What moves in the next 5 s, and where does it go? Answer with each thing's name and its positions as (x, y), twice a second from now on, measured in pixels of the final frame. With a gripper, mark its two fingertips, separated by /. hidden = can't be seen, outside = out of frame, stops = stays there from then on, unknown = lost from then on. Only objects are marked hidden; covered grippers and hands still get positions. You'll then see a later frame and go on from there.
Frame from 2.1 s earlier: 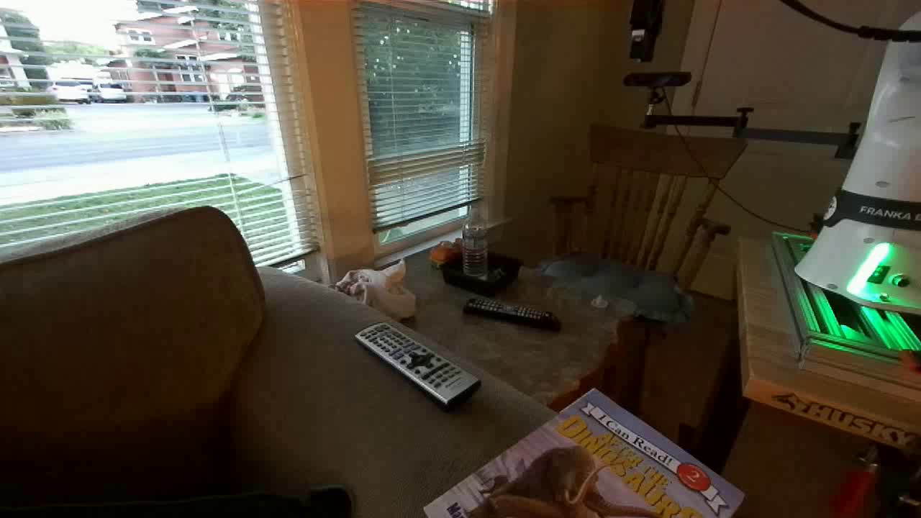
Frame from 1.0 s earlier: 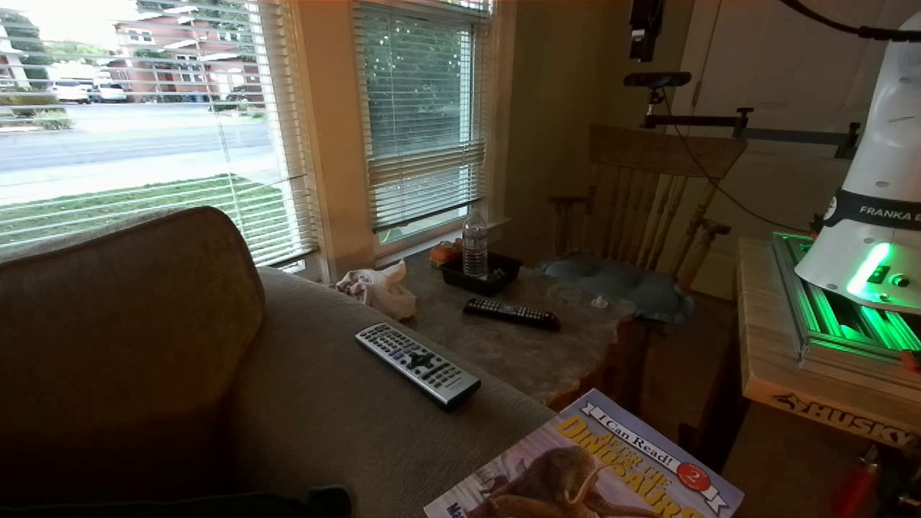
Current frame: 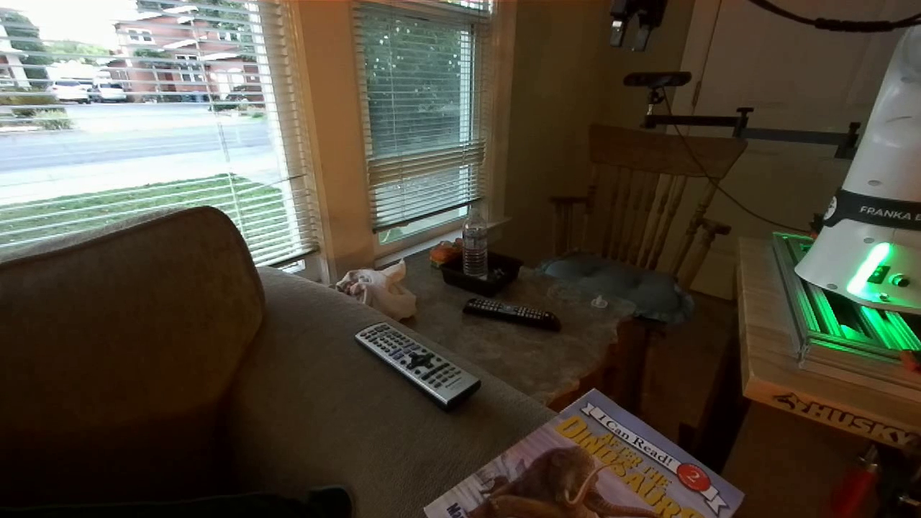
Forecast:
gripper: (637, 51)/(615, 47) (628, 63)/(605, 60) (624, 67)/(600, 63) (596, 103)/(574, 93) (578, 129)/(558, 120) (571, 142)/(552, 134) (569, 145)/(552, 139) (541, 165)/(531, 166) (512, 178)/(503, 180) (497, 186)/(487, 188) (491, 199)/(482, 201)

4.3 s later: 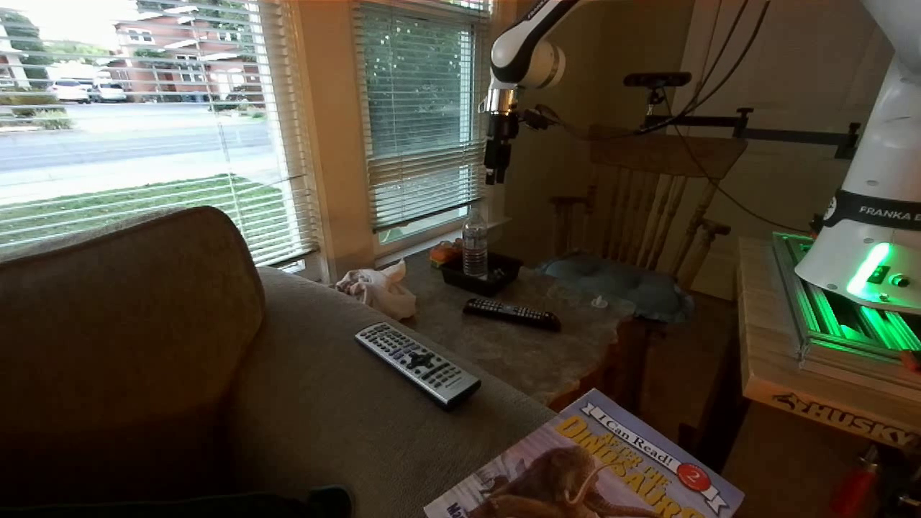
clear plastic water bottle: (475, 243) (475, 243) (475, 243) (475, 243) (475, 243) (472, 242) (465, 239) (458, 240) (460, 249) (454, 255) (451, 259)
gripper: (500, 183)/(491, 185) (492, 195)/(483, 197) (487, 205)/(478, 206) (484, 211)/(478, 211) (481, 213)/(478, 213) (473, 212)/(471, 212) (463, 198)/(462, 198) (462, 200)/(463, 200) (465, 211)/(466, 211) (462, 218)/(463, 218) (462, 222)/(463, 223)

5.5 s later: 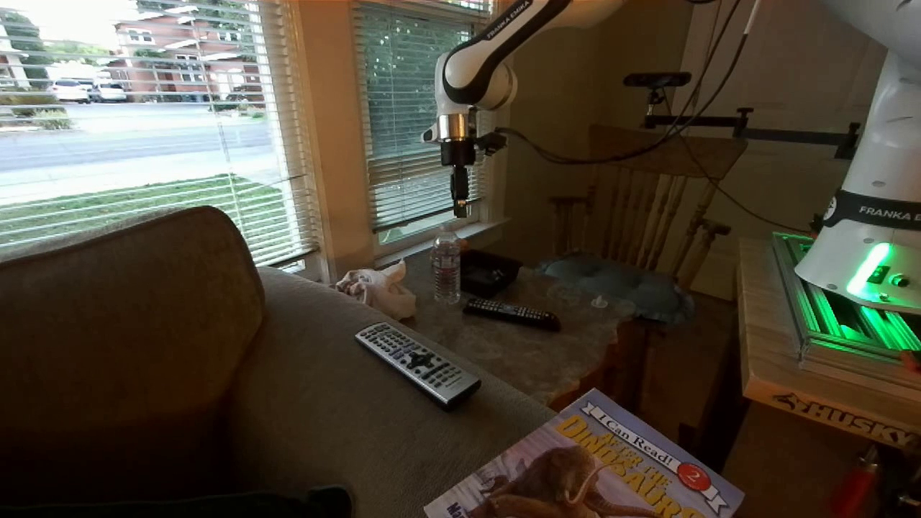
gripper: (459, 215)/(462, 217) (463, 193)/(466, 196) (480, 174)/(482, 178) (483, 183)/(492, 186) (490, 200)/(505, 202) (485, 199)/(501, 205) (485, 199)/(501, 205) (474, 195)/(493, 202) (465, 206)/(484, 215) (454, 220)/(474, 229) (450, 228)/(472, 238)

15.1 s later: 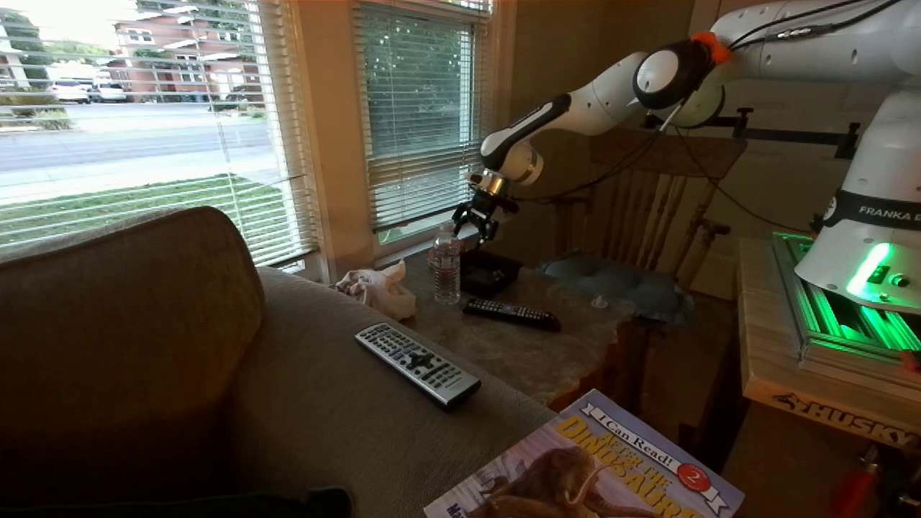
small orange can: (443, 258) (443, 258) (440, 259) (437, 260) (427, 264) stops
gripper: (456, 238)/(476, 250) (457, 239)/(478, 251) (458, 241)/(477, 253) (462, 250)/(471, 256) (449, 245)/(468, 254) (442, 244)/(469, 250) (456, 244)/(482, 250) (448, 242)/(474, 249) (435, 241)/(462, 250) stops

